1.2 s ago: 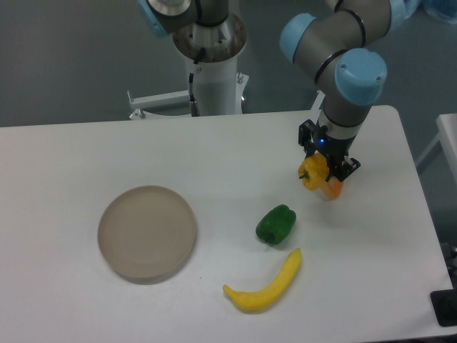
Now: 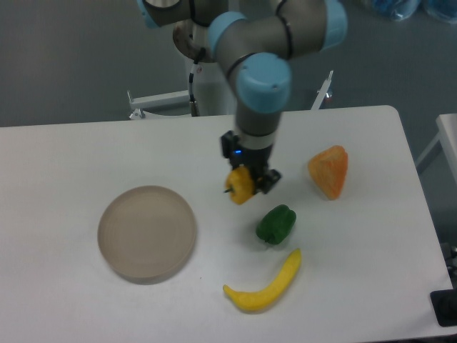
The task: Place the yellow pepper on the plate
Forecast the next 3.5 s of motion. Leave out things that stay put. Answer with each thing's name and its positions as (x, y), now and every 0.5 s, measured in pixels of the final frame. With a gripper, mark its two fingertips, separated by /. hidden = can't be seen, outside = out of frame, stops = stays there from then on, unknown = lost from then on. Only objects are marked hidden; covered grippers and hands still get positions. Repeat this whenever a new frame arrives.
yellow pepper: (241, 184) (174, 198) (143, 218) (135, 229) (133, 238) stops
black robot gripper: (233, 175)/(255, 191) (168, 189)/(189, 206) (137, 209)/(157, 226) (144, 209)/(169, 230) (162, 203)/(191, 230) (224, 190)/(256, 219) (285, 171)/(316, 201) (301, 160)/(333, 189)

